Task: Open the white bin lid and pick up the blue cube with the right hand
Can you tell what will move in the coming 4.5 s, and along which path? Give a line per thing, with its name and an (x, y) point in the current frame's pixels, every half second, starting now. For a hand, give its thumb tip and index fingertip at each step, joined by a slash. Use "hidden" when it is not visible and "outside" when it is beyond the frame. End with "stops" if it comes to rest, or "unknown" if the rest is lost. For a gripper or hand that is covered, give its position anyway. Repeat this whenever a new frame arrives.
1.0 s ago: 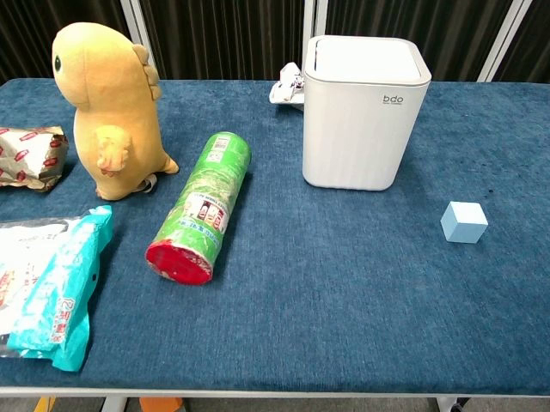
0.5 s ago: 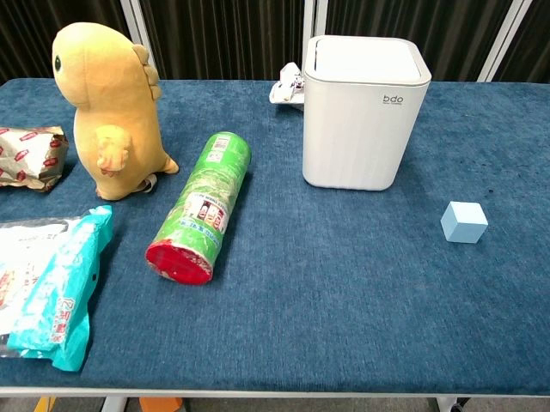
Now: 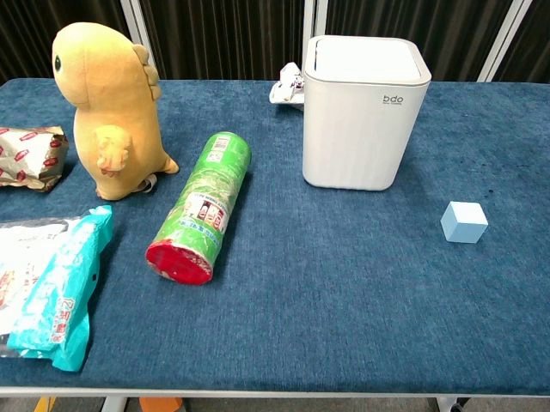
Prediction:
white bin lid: (365, 58) (365, 58) (365, 59) (363, 49) (364, 28) stops
light blue cube: (464, 222) (464, 222) (464, 222) (464, 222) (464, 222) (464, 222) (464, 223) (470, 203) (465, 109) (446, 17)
right robot hand: outside (416, 127)/(379, 14) (398, 148)/(359, 38) (406, 131)/(380, 31) (452, 115)/(448, 23) (533, 232)/(499, 121) (488, 248)/(454, 170) (474, 224)/(452, 184) (464, 129)/(450, 91) (443, 36)/(432, 0)

